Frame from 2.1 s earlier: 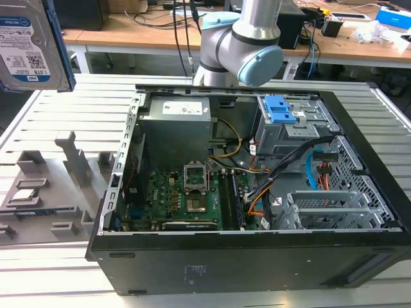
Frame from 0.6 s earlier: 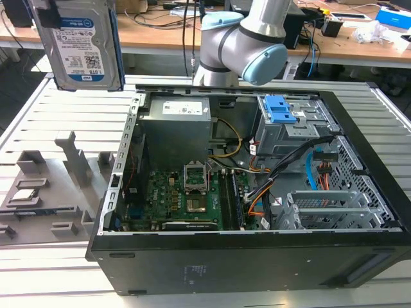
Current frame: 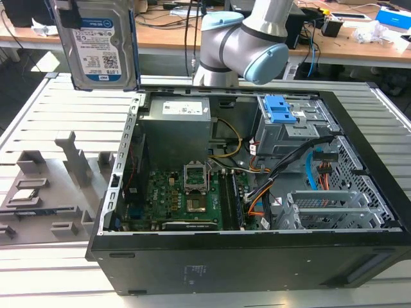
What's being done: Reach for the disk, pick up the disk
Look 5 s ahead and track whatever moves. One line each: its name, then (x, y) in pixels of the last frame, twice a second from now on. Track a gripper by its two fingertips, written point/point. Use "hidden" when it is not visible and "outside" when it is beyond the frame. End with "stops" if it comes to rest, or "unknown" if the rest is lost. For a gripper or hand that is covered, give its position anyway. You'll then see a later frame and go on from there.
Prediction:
hard disk in blue caddy: (98, 42) (124, 42) (149, 42) (173, 42) (190, 43) (206, 43) (219, 43) (235, 43) (252, 43) (269, 43) (286, 44)
black two-finger gripper: (72, 28)/(78, 21) (101, 28)/(106, 21) (128, 28)/(131, 21) (153, 29)/(155, 22) (171, 29)/(173, 22) (187, 30)/(188, 23) (201, 30)/(202, 23) (219, 31)/(219, 23) (238, 31)/(237, 24) (257, 32)/(255, 24) (276, 32)/(273, 25)

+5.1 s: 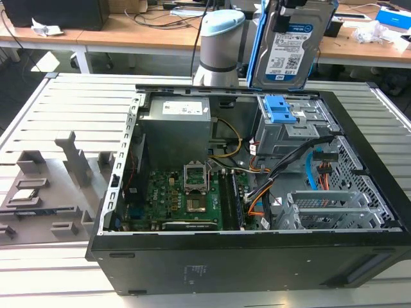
hard disk in blue caddy: (289, 44) (298, 44) (307, 44) (310, 45) (311, 46) (312, 46) (312, 46) (312, 46) (314, 48) (315, 50) (317, 51)
black two-finger gripper: (280, 32)/(277, 25) (289, 33)/(286, 26) (299, 33)/(295, 26) (302, 34)/(297, 27) (303, 35)/(298, 28) (304, 35)/(299, 28) (304, 36)/(299, 29) (304, 36)/(299, 29) (305, 38)/(300, 30) (306, 39)/(301, 32) (307, 41)/(302, 33)

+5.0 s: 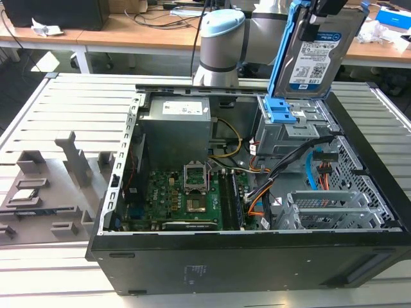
hard disk in blue caddy: (317, 51) (318, 53) (320, 55) (321, 56) (322, 58) (324, 60) (325, 61) (326, 62) (327, 63) (328, 65) (329, 66)
black two-finger gripper: (307, 41)/(302, 33) (308, 43)/(304, 35) (310, 45)/(306, 37) (312, 47)/(307, 39) (313, 48)/(308, 41) (314, 50)/(309, 42) (315, 51)/(310, 43) (316, 52)/(311, 44) (317, 54)/(312, 45) (318, 55)/(313, 47) (319, 57)/(314, 48)

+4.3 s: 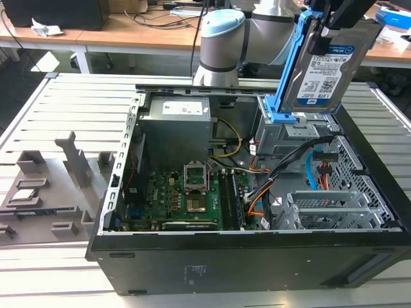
hard disk in blue caddy: (328, 64) (329, 66) (330, 67) (331, 69) (333, 71) (334, 72) (336, 74) (337, 76) (339, 78) (340, 80) (342, 82)
black two-finger gripper: (318, 55)/(313, 46) (319, 56)/(314, 48) (320, 58)/(315, 49) (321, 60)/(316, 51) (322, 62)/(317, 53) (324, 63)/(318, 54) (325, 65)/(320, 56) (327, 67)/(321, 58) (329, 69)/(323, 60) (330, 72)/(324, 62) (332, 74)/(326, 64)

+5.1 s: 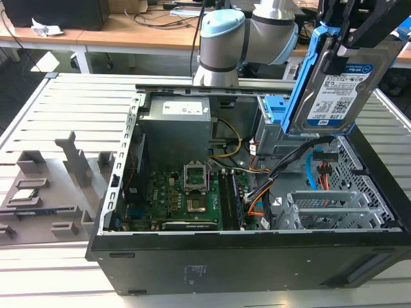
hard disk in blue caddy: (342, 83) (344, 85) (347, 88) (350, 93) (354, 98) (359, 104) (364, 111) (369, 117) (373, 122) (376, 126) (379, 131)
black two-finger gripper: (333, 74)/(326, 65) (335, 77)/(328, 68) (337, 80)/(331, 71) (340, 85)/(334, 75) (345, 91)/(338, 81) (349, 98)/(342, 87) (354, 105)/(346, 93) (359, 111)/(351, 99) (363, 116)/(354, 104) (366, 120)/(357, 108) (369, 125)/(360, 113)

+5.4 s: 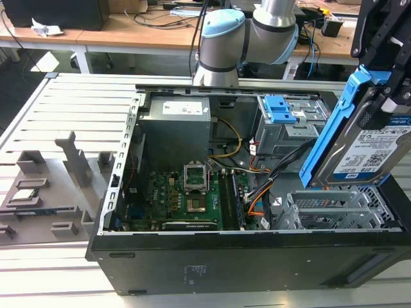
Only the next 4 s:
hard disk in blue caddy: (381, 134) (385, 139) (388, 144) (391, 148) (388, 154) (386, 160) (384, 165) (378, 165) (371, 164)
black two-finger gripper: (372, 129)/(362, 116) (375, 135)/(365, 121) (378, 140)/(368, 126) (381, 144)/(371, 130) (379, 151)/(369, 137) (376, 158)/(366, 144) (374, 164)/(364, 150) (367, 163)/(357, 149) (360, 161)/(351, 147)

